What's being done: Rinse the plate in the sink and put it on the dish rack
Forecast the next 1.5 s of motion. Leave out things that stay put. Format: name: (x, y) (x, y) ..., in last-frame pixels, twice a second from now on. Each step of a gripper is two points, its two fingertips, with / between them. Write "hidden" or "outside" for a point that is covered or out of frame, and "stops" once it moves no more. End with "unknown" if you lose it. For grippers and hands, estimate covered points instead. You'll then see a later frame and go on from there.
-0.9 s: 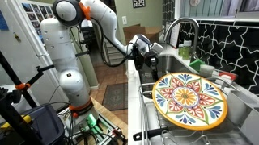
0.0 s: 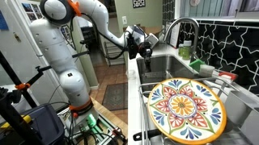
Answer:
gripper: (150, 56)/(150, 71) (144, 51)/(145, 62) (147, 50)/(147, 57) (148, 50)/(147, 57)

